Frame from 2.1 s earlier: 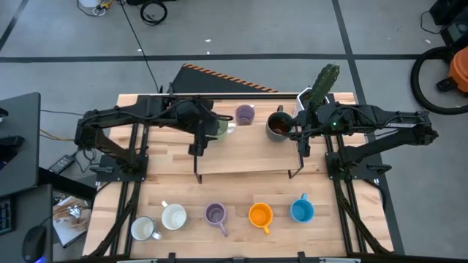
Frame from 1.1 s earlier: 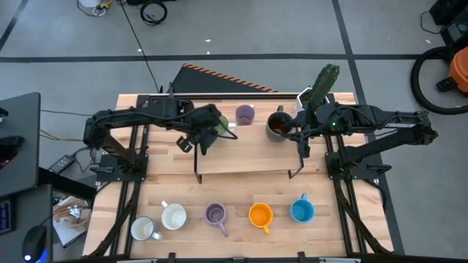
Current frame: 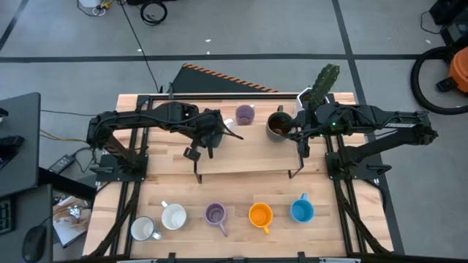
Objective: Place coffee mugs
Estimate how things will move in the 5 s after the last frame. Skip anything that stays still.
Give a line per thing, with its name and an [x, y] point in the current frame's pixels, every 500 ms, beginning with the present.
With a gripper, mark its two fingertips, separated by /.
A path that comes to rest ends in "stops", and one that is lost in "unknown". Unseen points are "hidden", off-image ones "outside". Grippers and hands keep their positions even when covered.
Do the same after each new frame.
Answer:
green mug: [218, 129] [222, 128] [227, 129] hidden hidden hidden [227, 129] stops
robot's left gripper: [212, 139]/[211, 140] [214, 138]/[214, 139] [226, 134]/[226, 135] [226, 135]/[227, 137] [226, 135]/[226, 138] [232, 134]/[231, 142] [238, 121]/[236, 132] [230, 120]/[229, 129] [217, 126]/[217, 135] [210, 127]/[211, 135] [211, 127]/[213, 135]
robot's right gripper: [280, 136]/[281, 127] [280, 135]/[281, 127] [280, 135]/[281, 126] [280, 135]/[281, 126] [280, 135]/[281, 126] [280, 135]/[281, 126] [280, 136]/[281, 127] [281, 136]/[282, 127] [284, 128]/[285, 119] [256, 124]/[257, 116] [242, 114]/[243, 107]

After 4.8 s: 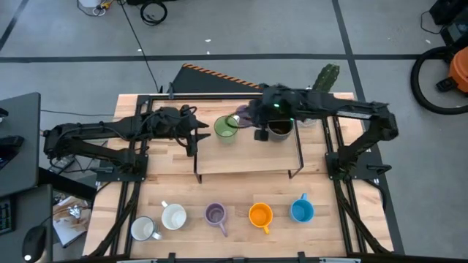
green mug: [227, 129] [227, 129] [231, 131] [231, 131] [231, 131] [231, 131] [232, 131] [235, 131] [239, 131] [242, 131] [246, 130]
robot's left gripper: [210, 127]/[211, 135] [214, 127]/[216, 135] [220, 136]/[221, 144] [220, 138]/[220, 146] [212, 131]/[213, 139] [216, 132]/[217, 143] [221, 134]/[222, 144] [226, 132]/[227, 143] [233, 132]/[234, 143] [236, 130]/[237, 141] [238, 128]/[238, 139]
robot's right gripper: [243, 118]/[244, 110] [242, 122]/[242, 114] [239, 124]/[239, 117] [241, 119]/[241, 112] [247, 124]/[247, 116] [247, 130]/[247, 122] [245, 135]/[245, 128] [248, 135]/[247, 128] [252, 136]/[251, 129] [255, 134]/[255, 126] [259, 132]/[259, 124]

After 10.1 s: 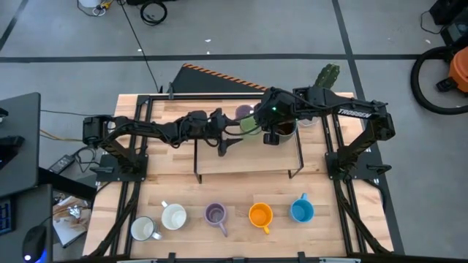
robot's left gripper: [241, 125]/[243, 140] [243, 126]/[245, 141] [248, 123]/[251, 138] [247, 123]/[249, 138] [238, 123]/[240, 138] [215, 110]/[220, 122] [222, 97]/[228, 105] [231, 98]/[237, 104] [233, 100]/[239, 105] stops
robot's right gripper: [256, 125]/[256, 117] [256, 125]/[256, 118] [256, 125]/[256, 118] [260, 126]/[260, 118] [264, 131]/[264, 123] [269, 128]/[270, 120] [269, 121]/[270, 113] [269, 115]/[270, 107] [271, 106]/[273, 98] stops

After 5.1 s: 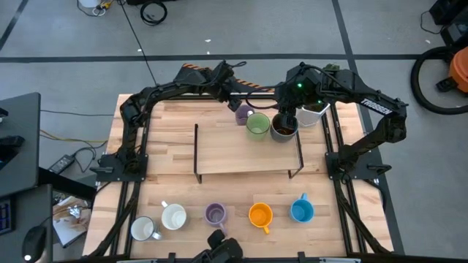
translucent purple mug: [245, 115] [245, 115] [246, 115] [246, 115] [246, 115] [246, 115] [246, 115] [242, 115] [238, 111] [233, 105] [225, 107]
robot's left gripper: [233, 99]/[239, 105] [233, 101]/[239, 107] [230, 103]/[236, 109] [231, 106]/[237, 112] [233, 104]/[239, 110] [235, 108]/[240, 115] [239, 112]/[242, 116] [240, 113]/[240, 113] [234, 103]/[234, 103] [229, 95]/[229, 95] [221, 97]/[221, 97]
robot's right gripper: [271, 108]/[272, 100] [270, 107]/[272, 100] [271, 108]/[272, 100] [271, 108]/[272, 100] [270, 109]/[271, 101] [270, 109]/[271, 101] [270, 109]/[271, 101] [271, 109]/[272, 101] [270, 108]/[271, 101] [272, 102]/[274, 94] [281, 101]/[282, 93]

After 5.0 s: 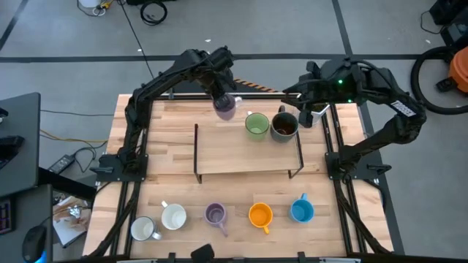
translucent purple mug: [225, 107] [224, 118] [226, 124] [228, 128] stops
robot's left gripper: [221, 97]/[221, 97] [217, 108]/[218, 108] [220, 113]/[220, 114] [222, 117]/[223, 118] [223, 117]/[224, 120] [221, 113]/[223, 118] [225, 109]/[227, 115] [220, 116]/[221, 123] [214, 120]/[213, 127] [215, 125]/[213, 132] [219, 127]/[215, 133]
robot's right gripper: [281, 101]/[282, 93] [279, 103]/[281, 95] [279, 104]/[280, 96] [279, 104]/[280, 96] [279, 105]/[280, 96] [273, 114]/[273, 106] [265, 125]/[265, 117] [266, 132]/[266, 123] [264, 132]/[264, 124] [260, 130]/[260, 121] [259, 130]/[259, 121]

